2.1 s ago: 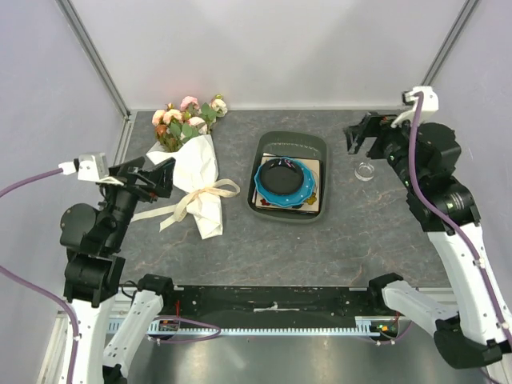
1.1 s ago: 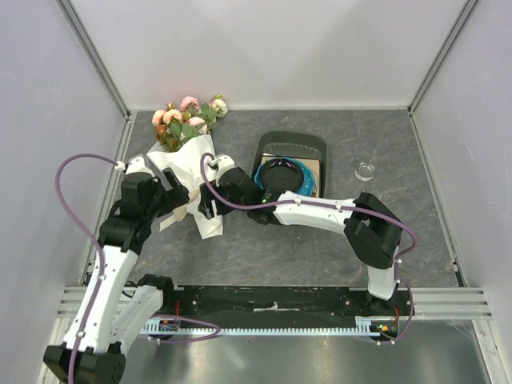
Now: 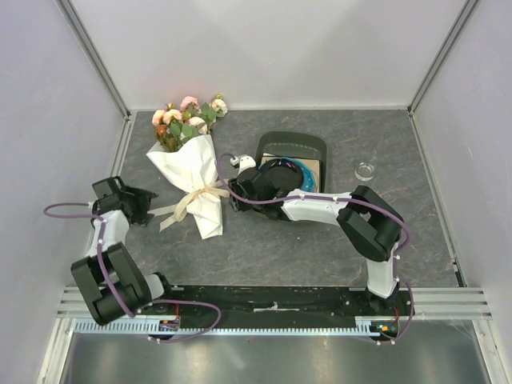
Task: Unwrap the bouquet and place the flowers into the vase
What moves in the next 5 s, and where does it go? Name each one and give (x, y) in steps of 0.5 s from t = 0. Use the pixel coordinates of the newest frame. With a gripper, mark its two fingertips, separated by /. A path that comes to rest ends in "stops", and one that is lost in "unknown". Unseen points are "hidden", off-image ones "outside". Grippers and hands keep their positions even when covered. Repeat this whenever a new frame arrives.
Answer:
robot's left gripper: (152, 213)/(156, 196) (165, 212)/(165, 198) (163, 213)/(164, 198) (129, 212)/(129, 194) (135, 222)/(133, 205) (137, 222)/(136, 206) (153, 216)/(153, 201) (165, 211)/(166, 200) (164, 215)/(166, 201) (174, 205)/(174, 201) (170, 201)/(170, 201)
robot's right gripper: (229, 202)/(238, 199) (212, 208)/(221, 203) (174, 205)/(182, 197) (165, 221)/(169, 209) (165, 229)/(167, 219) (165, 221)/(165, 221) (155, 187)/(158, 182) (182, 193)/(182, 192) (194, 207)/(194, 207) stops

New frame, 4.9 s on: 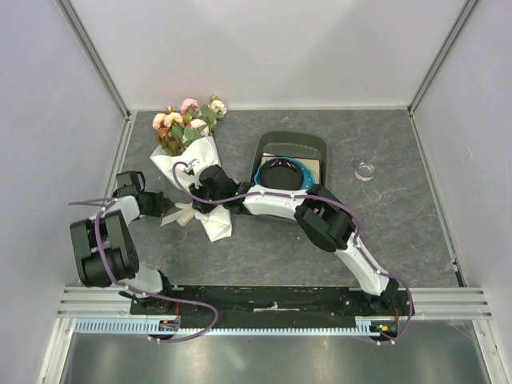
cream ribbon: (192, 204) (189, 202) (187, 201) (187, 201) (186, 201) (185, 196) (184, 184) (191, 176) (196, 182) (189, 198) (189, 197)
robot's left gripper: (172, 203)/(172, 203) (172, 187)/(172, 187) (174, 174)/(174, 174) (176, 172)/(176, 171) (183, 154)/(183, 154) (199, 175)/(199, 175) (197, 179)/(197, 179) (197, 179)/(197, 179) (189, 172)/(192, 169) (191, 173)/(192, 171) (193, 178)/(193, 178)
robot's right gripper: (194, 207)/(196, 205) (177, 194)/(192, 177) (175, 201)/(187, 184) (177, 184)/(177, 184) (181, 187)/(181, 187) (180, 182)/(180, 182) (172, 144)/(172, 144) (190, 109)/(190, 109) (201, 122)/(201, 122) (216, 173)/(232, 168) (194, 187)/(196, 186)

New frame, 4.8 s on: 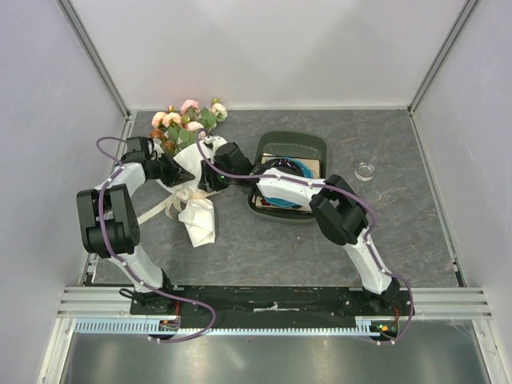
cream ribbon: (189, 198) (190, 194) (190, 194) (190, 194) (190, 194) (190, 194) (188, 196) (190, 189) (196, 156) (303, 136) (368, 159)
robot's right gripper: (200, 186)/(208, 183) (202, 200)/(202, 200) (199, 203)/(203, 201) (196, 201)/(201, 193) (191, 205)/(194, 200) (193, 198)/(193, 198) (198, 195)/(198, 195) (192, 171)/(192, 171) (192, 90)/(192, 90) (366, 59)/(366, 59) (481, 69)/(481, 69)

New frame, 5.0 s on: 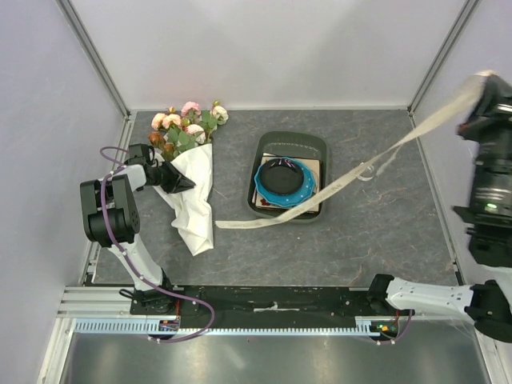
cream ribbon: (374, 162) (424, 245) (369, 253) (368, 240) stops
white wrapping paper: (190, 192) (190, 192) (190, 192) (189, 192) (188, 192) (191, 192) (202, 192) (209, 193) (211, 194) (210, 196) (194, 204)
robot's left gripper: (193, 185)/(194, 184) (192, 185)/(193, 184) (191, 183)/(192, 182) (189, 179)/(192, 174) (155, 174)/(169, 160) (169, 203)/(179, 188) (221, 184)/(232, 176) (200, 181)/(216, 176) (173, 190)/(192, 185) (171, 188)/(190, 183) (157, 179)/(177, 174)
robot's right gripper: (497, 71)/(497, 71) outside (364, 167)/(364, 167) (394, 197)/(395, 198) (377, 181)/(404, 199) (306, 191)/(334, 187) (277, 198)/(302, 190) (221, 196)/(244, 183) (212, 194)/(230, 193) (182, 211)/(194, 207) (134, 236)/(149, 224)

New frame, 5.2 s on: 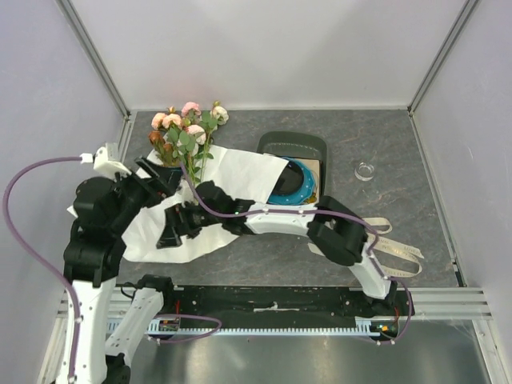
white wrapping paper: (186, 208) (182, 210) (180, 211) (183, 212) (184, 214) (184, 215) (186, 218) (190, 222) stops
long-stemmed white rose: (206, 149) (206, 149) (206, 149) (206, 149) (206, 149) (206, 149) (205, 139) (205, 122) (215, 110) (215, 106) (230, 112)
robot's left gripper: (164, 176)/(182, 167) (169, 182)/(188, 169) (178, 182)/(198, 172) (184, 182)/(202, 174) (200, 224)/(207, 218) (195, 213)/(204, 206) (192, 211)/(201, 204) (189, 213)/(200, 205) (213, 198)/(224, 194) (225, 197)/(230, 195) (233, 203)/(233, 203)
robot's right gripper: (159, 245)/(174, 235) (194, 189)/(213, 186) (206, 226)/(211, 224) (216, 251)/(224, 245) (215, 227)/(230, 221) (195, 184)/(205, 182) (198, 183)/(198, 183) (210, 147)/(210, 147) (217, 142)/(217, 142) (217, 157)/(217, 157) (216, 164)/(219, 164)

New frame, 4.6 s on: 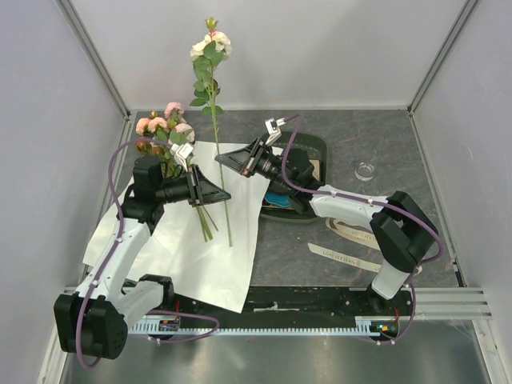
long-stemmed white rose: (214, 106) (237, 115) (241, 127) (240, 132) (242, 129) (329, 73) (425, 21) (463, 10) (459, 13) (440, 37) (417, 67)
robot's left gripper: (228, 195)/(230, 195) (233, 206)/(233, 206) (233, 214)/(233, 214) (234, 218)/(234, 218) (234, 222)/(234, 222) (229, 217)/(237, 220) (229, 213)/(237, 216) stops
robot's right gripper: (216, 159)/(216, 159) (219, 163)/(223, 163) (234, 157)/(239, 156) (234, 154)/(238, 154) (234, 153)/(235, 153) (297, 104)/(297, 104) (427, 42)/(427, 42) (448, 44)/(448, 44) (433, 42)/(433, 42) (414, 72)/(414, 72) (398, 99)/(398, 99)

